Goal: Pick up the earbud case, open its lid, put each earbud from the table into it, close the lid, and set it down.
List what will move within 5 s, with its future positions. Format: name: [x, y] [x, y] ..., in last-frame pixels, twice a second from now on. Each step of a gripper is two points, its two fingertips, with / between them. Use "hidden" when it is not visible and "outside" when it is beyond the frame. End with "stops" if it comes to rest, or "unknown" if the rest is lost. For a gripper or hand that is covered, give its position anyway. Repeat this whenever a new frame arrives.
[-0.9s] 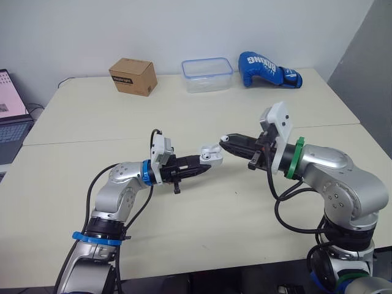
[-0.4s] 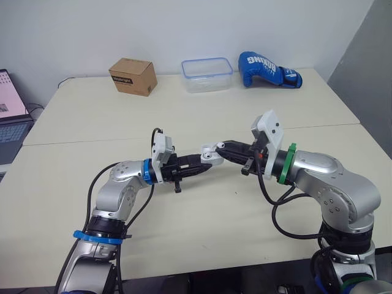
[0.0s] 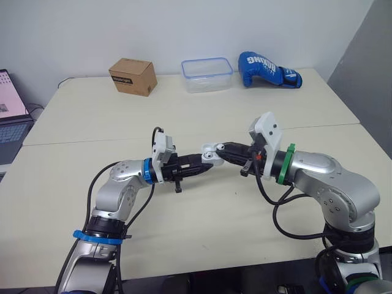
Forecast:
white earbud case: [213, 154] [213, 154] [214, 153] [215, 154] [218, 155] [217, 156] [216, 157] [213, 154] [212, 161] [211, 165] [209, 165]
white earbud: [220, 148] [219, 153] [221, 153] [222, 153] [225, 155] [224, 155] hidden hidden hidden hidden hidden
left gripper: [213, 164]/[211, 156] [214, 164]/[212, 156] [214, 164]/[212, 156] [215, 164]/[213, 156] [217, 166]/[215, 156] [216, 167]/[214, 157] [215, 165]/[213, 157] [213, 160]/[209, 154] [213, 165]/[209, 162] [213, 168]/[209, 165] [212, 170]/[208, 165]
right gripper: [216, 152]/[218, 146] [213, 159]/[219, 147] [213, 160]/[222, 143] [229, 133]/[231, 128] [224, 140]/[224, 137] [218, 144]/[219, 141] [220, 147]/[221, 144] [228, 145]/[229, 142] [242, 155]/[243, 153] [246, 164]/[247, 161] [243, 165]/[244, 162]

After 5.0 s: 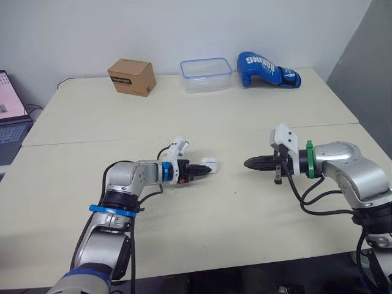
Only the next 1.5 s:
left gripper: [212, 170]/[208, 165] [202, 170]/[196, 166] [178, 176]/[168, 169] [162, 193]/[149, 186]
right gripper: [243, 165]/[244, 162] [241, 165]/[243, 162] [238, 168]/[239, 165] [242, 189]/[244, 187]

